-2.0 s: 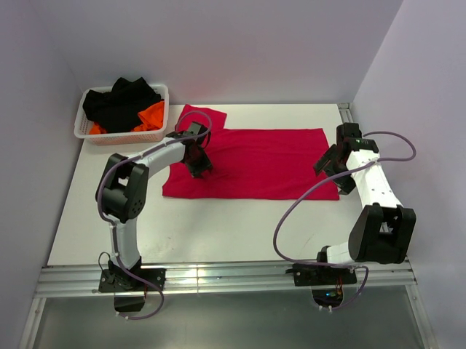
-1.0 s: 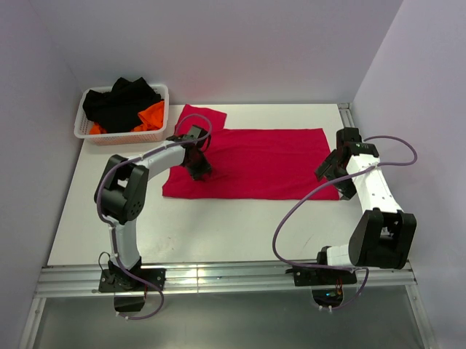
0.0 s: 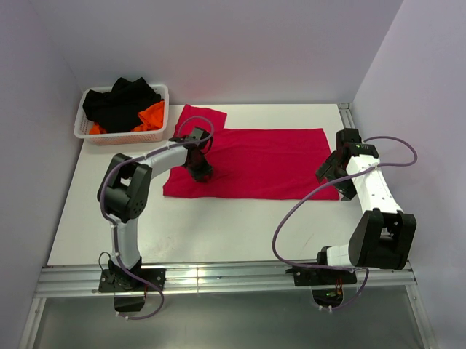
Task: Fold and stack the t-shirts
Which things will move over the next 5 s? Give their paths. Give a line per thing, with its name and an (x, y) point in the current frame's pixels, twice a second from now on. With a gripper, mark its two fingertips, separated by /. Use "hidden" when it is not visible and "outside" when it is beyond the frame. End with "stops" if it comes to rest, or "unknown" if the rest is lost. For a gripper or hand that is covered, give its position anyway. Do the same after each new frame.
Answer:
red t-shirt: (246, 160) (246, 160) (246, 160) (246, 160) (246, 160) (246, 160) (246, 160) (246, 160) (246, 163) (242, 181) (240, 192)
robot's left gripper: (205, 181)/(210, 178) (208, 175)/(211, 174) (210, 174)/(210, 174) (217, 153)/(217, 153) (204, 145)/(222, 134) (168, 183)/(188, 170) (167, 201)/(184, 189) (171, 199)/(185, 189) (179, 193)/(179, 193) (169, 211)/(169, 211) (150, 214)/(172, 200)
robot's right gripper: (322, 183)/(343, 198) (322, 185)/(342, 201) (322, 185)/(343, 201) (323, 187)/(343, 202) (322, 189)/(343, 205) (313, 191)/(331, 208) (318, 190)/(331, 210) (328, 190)/(329, 192) (329, 194)/(329, 194) (333, 213)/(333, 213) (330, 211)/(345, 232)

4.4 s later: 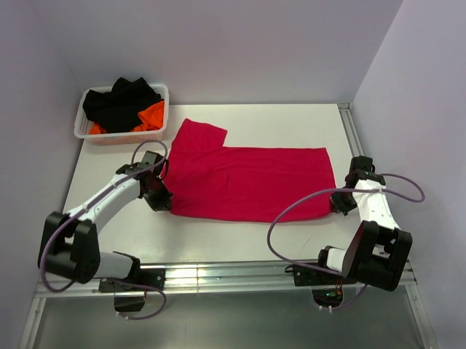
red t-shirt: (242, 180) (240, 192) stops
white plastic basket: (122, 117) (122, 117) (122, 117) (121, 117) (114, 116) (113, 116) (113, 116) (113, 116) (112, 117) (112, 120) (113, 123)
robot's left gripper: (170, 208)/(170, 208) (150, 221)/(172, 207) (165, 142)/(182, 129) (184, 128)/(196, 118) (172, 122)/(185, 113) (175, 131)/(189, 125) (176, 136)/(182, 134) (177, 136)/(177, 136) (178, 137)/(178, 137) (177, 145)/(177, 145) (177, 151)/(177, 151)
robot's right gripper: (333, 210)/(333, 210) (330, 213)/(345, 234) (327, 199)/(342, 220) (323, 203)/(339, 223) (320, 207)/(336, 228) (319, 206)/(335, 228) (318, 203)/(335, 225) (319, 196)/(335, 218) (326, 161)/(340, 181) (321, 151)/(335, 167) (312, 143)/(324, 157)

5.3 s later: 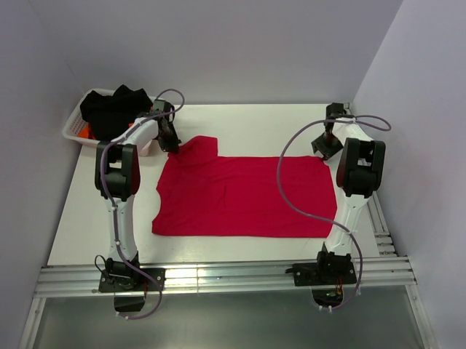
red t-shirt: (241, 193) (241, 193) (242, 193) (241, 199) (242, 206) stops
robot's left gripper: (177, 152)/(177, 152) (177, 152)/(177, 152) (172, 142)/(172, 142) (174, 145)/(174, 145) (160, 198)/(171, 194) (160, 179)/(178, 172) (189, 177)/(199, 172) (187, 150)/(196, 145) (186, 169)/(193, 166) (189, 166)/(196, 163) (191, 165)/(197, 162)
robot's right gripper: (316, 153)/(323, 160) (320, 159)/(320, 159) (322, 152)/(322, 152) (324, 160)/(324, 160) (323, 199)/(328, 205) (323, 188)/(334, 202) (322, 191)/(332, 203) (322, 193)/(332, 205) stops

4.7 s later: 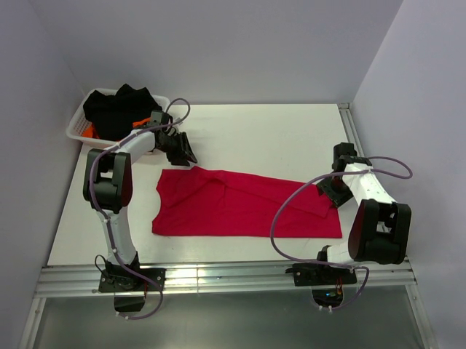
robot's right gripper: (322, 195)/(332, 207) (322, 195)/(332, 207) (320, 199)/(331, 210) (320, 202)/(330, 213) (321, 202)/(331, 214) (322, 203)/(332, 214) (321, 203)/(332, 214) (321, 206)/(331, 217) stops

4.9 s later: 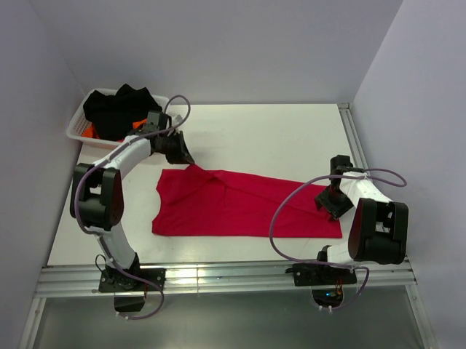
red t-shirt: (242, 206) (244, 207) (246, 210) (248, 211) (249, 211) (249, 211) (251, 211) stops
robot's left gripper: (194, 162)/(194, 162) (199, 195)/(199, 195) (198, 223)/(198, 223) (202, 222)/(202, 222) (206, 222)/(206, 222) (208, 222)/(208, 222) (210, 222)/(210, 222) (210, 222)/(210, 222) (207, 221)/(207, 221) (186, 215)/(207, 214) (182, 191)/(195, 188)
robot's right gripper: (320, 209)/(330, 220) (319, 209)/(330, 220) (318, 200)/(334, 215) (317, 205)/(333, 221) (315, 208)/(325, 219) (319, 212)/(322, 215) (323, 209)/(326, 212) (333, 207)/(333, 207) (344, 216)/(344, 216) (341, 207)/(355, 221) (341, 190)/(342, 191)

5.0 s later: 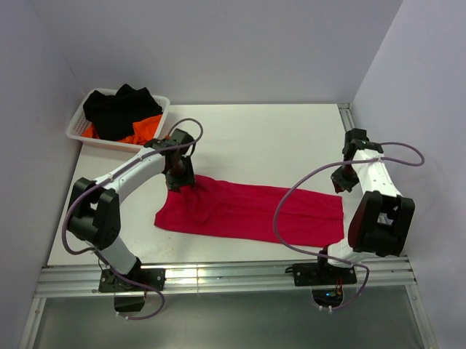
red t-shirt: (253, 213) (252, 211) (250, 194) (226, 195) (220, 195) (220, 195) (220, 195) (220, 195) (220, 195) (223, 197) (226, 198)
robot's left gripper: (181, 192)/(192, 189) (186, 195)/(186, 195) (197, 160)/(197, 160) (216, 137)/(216, 137) (210, 125)/(225, 115) (178, 136)/(198, 126) (187, 247)/(210, 242) (198, 257)/(221, 253) (183, 255)/(204, 248) (170, 268)/(191, 262) (185, 270)/(206, 267)
robot's right gripper: (339, 192)/(339, 192) (328, 204)/(328, 204) (311, 211)/(311, 211) (243, 238)/(243, 238) (226, 234)/(245, 229) (245, 195)/(267, 195) (256, 207)/(277, 212) (241, 228)/(258, 234) (234, 230)/(241, 233) (259, 243)/(260, 244) (270, 246)/(271, 246)

